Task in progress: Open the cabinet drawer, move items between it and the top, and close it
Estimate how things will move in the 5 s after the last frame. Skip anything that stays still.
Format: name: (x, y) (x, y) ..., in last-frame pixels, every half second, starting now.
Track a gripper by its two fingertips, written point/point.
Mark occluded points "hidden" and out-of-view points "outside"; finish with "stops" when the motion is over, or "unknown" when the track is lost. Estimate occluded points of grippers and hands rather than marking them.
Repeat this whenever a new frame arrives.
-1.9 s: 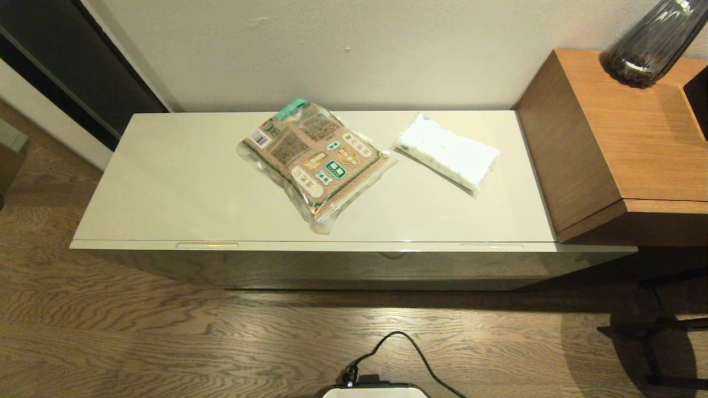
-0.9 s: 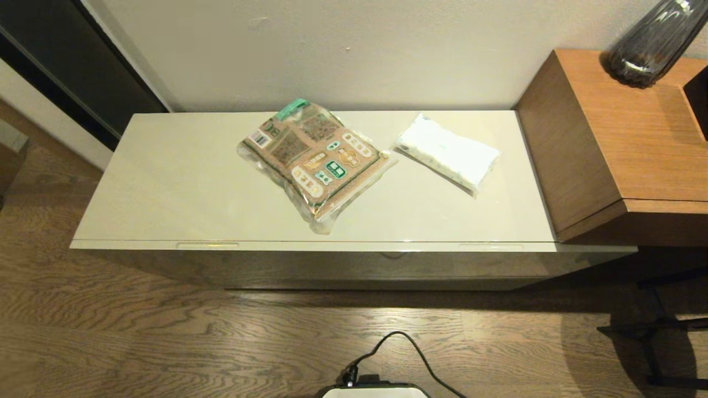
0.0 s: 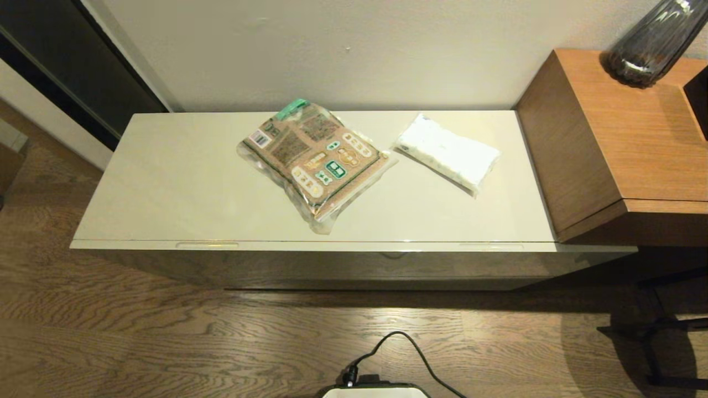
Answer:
white tissue pack: (447, 154) (452, 171) (454, 177) stops
bag of brown grain: (315, 163) (314, 181) (314, 187) stops
glossy cabinet drawer: (354, 258) (354, 279) (354, 286) stops
robot's right gripper: outside outside outside outside outside outside outside (599, 290)/(601, 290) (520, 268)/(522, 269) (503, 261)/(505, 262) (499, 273)/(500, 273)

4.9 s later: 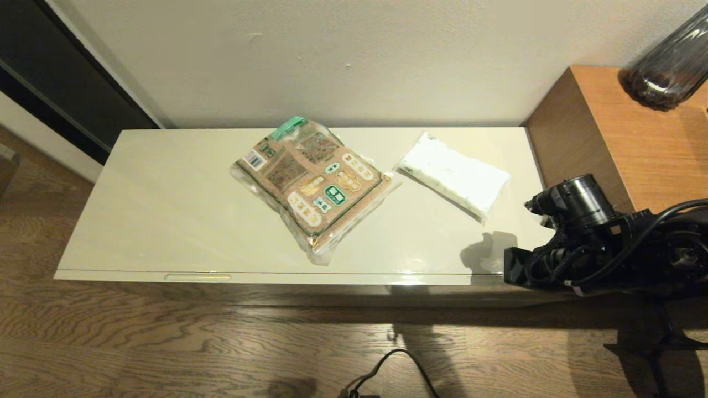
glossy cabinet drawer: (354, 286) (354, 286) (353, 296) (352, 311) (352, 334) (352, 343) stops
black tape roll: hidden hidden hidden hidden (459, 308) (463, 330) stops
robot's right gripper: (499, 272)/(501, 272) (489, 273)/(491, 273) (490, 295)/(491, 295) (511, 338)/(513, 338) (568, 362)/(569, 362) (552, 297)/(554, 298) (526, 239)/(527, 240) (503, 219)/(515, 221) (474, 177)/(515, 175) (454, 190)/(499, 171) (440, 198)/(485, 180)

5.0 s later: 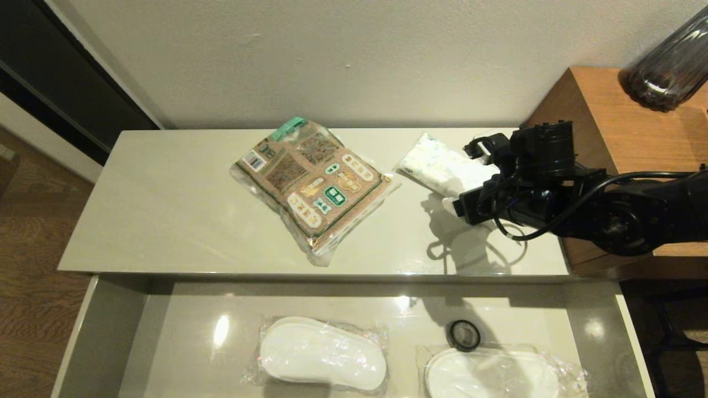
white tissue pack: (454, 177) (453, 175) (452, 171) (486, 191) (575, 305) (602, 358) (554, 352) (509, 360) (487, 364) (464, 363) (461, 362)
black tape roll: (464, 335) (464, 335) (464, 335) (464, 335) (464, 335) (464, 335) (464, 335) hidden (464, 335) (439, 317) (437, 316)
robot's right gripper: (440, 198)/(485, 180) (433, 194)/(479, 178) (446, 190)/(470, 183) (481, 207)/(491, 206) (592, 325)/(603, 323) outside (597, 393)/(603, 383) (536, 387)/(542, 379) outside/(537, 384) (511, 395)/(545, 368) (567, 327)/(594, 317)

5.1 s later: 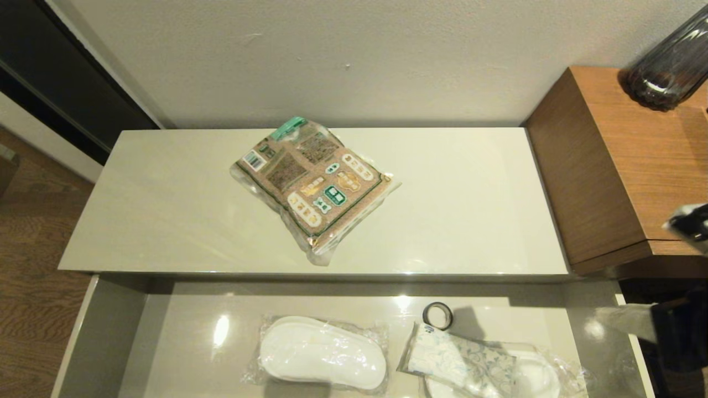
robot's right gripper: (593, 312)/(609, 307) outside outside outside outside outside outside outside outside stops

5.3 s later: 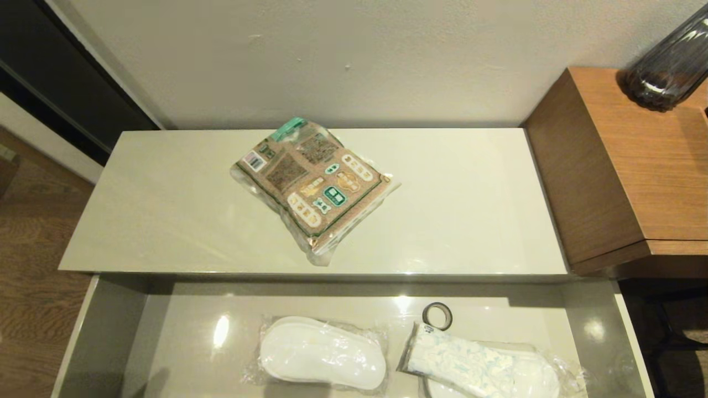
bag of brown grain: (314, 187) (314, 187) (314, 187) (314, 187) (314, 187) (314, 187) (314, 187) (314, 187) (320, 184) (325, 181) (329, 179)
robot's left gripper: outside (170, 228)/(172, 226) (233, 187)/(233, 186) (241, 215)/(244, 202) (244, 221)/(249, 188) (260, 203)/(260, 160) (268, 212)/(269, 168) (272, 210)/(274, 166) (280, 206)/(284, 165) (294, 210)/(303, 171) (306, 218)/(314, 182)

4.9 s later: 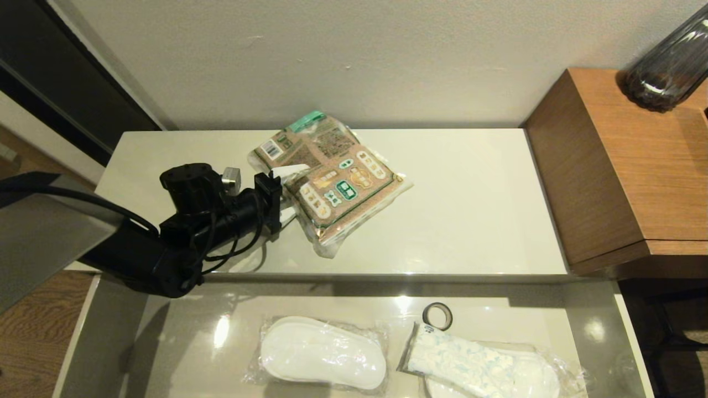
bag of brown grain: (329, 179) (329, 178) (331, 178) (331, 178) (327, 181) (315, 191) (281, 223) (219, 310) (182, 373) (204, 375) (223, 377)
robot's left gripper: (305, 216)/(312, 179) (307, 218)/(315, 182) (311, 221)/(321, 188) (313, 220)/(322, 194) (314, 217)/(319, 203) (300, 191)/(303, 181) (258, 196)/(261, 183) (179, 292)/(184, 278) (162, 396)/(170, 388) (200, 380)/(206, 374) (207, 384)/(223, 366)

